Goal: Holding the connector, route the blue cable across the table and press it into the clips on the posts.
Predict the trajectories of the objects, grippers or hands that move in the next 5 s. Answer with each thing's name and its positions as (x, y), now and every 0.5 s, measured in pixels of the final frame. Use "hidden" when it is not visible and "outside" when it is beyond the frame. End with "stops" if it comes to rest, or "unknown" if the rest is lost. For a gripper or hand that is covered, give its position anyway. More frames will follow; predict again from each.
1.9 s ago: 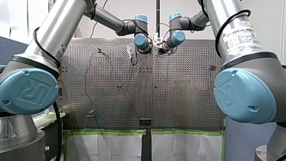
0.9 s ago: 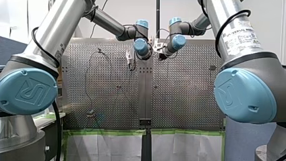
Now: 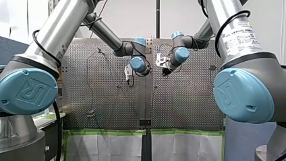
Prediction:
robot's left gripper: (147, 71) (145, 85) (143, 92) (147, 92) (147, 85) (147, 90) (148, 89) (149, 85) (148, 89) (148, 88) (158, 79)
robot's right gripper: (164, 73) (165, 80) (167, 85) (168, 86) (170, 87) (171, 86) (173, 86) (177, 85) (179, 85) stops

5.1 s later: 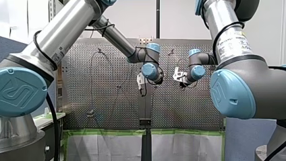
thin blue cable with connector: (121, 84) (122, 83) (122, 83) (122, 83) (122, 83) (122, 83) (122, 83) (123, 82) (123, 81) (124, 80) (125, 78)
robot's left gripper: (161, 79) (167, 86) (170, 90) (171, 83) (168, 85) (167, 87) (168, 91) (168, 89) (171, 84) (168, 77) (167, 71)
robot's right gripper: (181, 85) (183, 85) (182, 85) (182, 85) (182, 85) (182, 85) (181, 85) (181, 84) (181, 77) (183, 64) (184, 55)

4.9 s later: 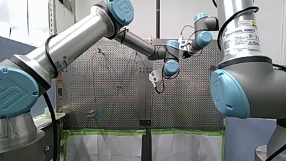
robot's left gripper: (167, 73) (166, 56) (164, 46) (165, 52) (166, 52) (163, 56) (162, 53) (165, 56) (170, 52) (161, 45) (154, 37)
robot's right gripper: (184, 55) (183, 53) (183, 49) (183, 50) (184, 51) (185, 50) (187, 49) (186, 49) (185, 49) stops

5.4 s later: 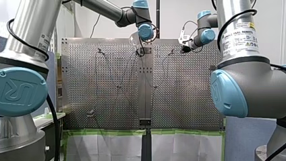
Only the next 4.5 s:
robot's left gripper: (150, 33) (149, 39) (148, 46) (146, 52) (145, 70) (141, 77) (136, 82) (133, 84) stops

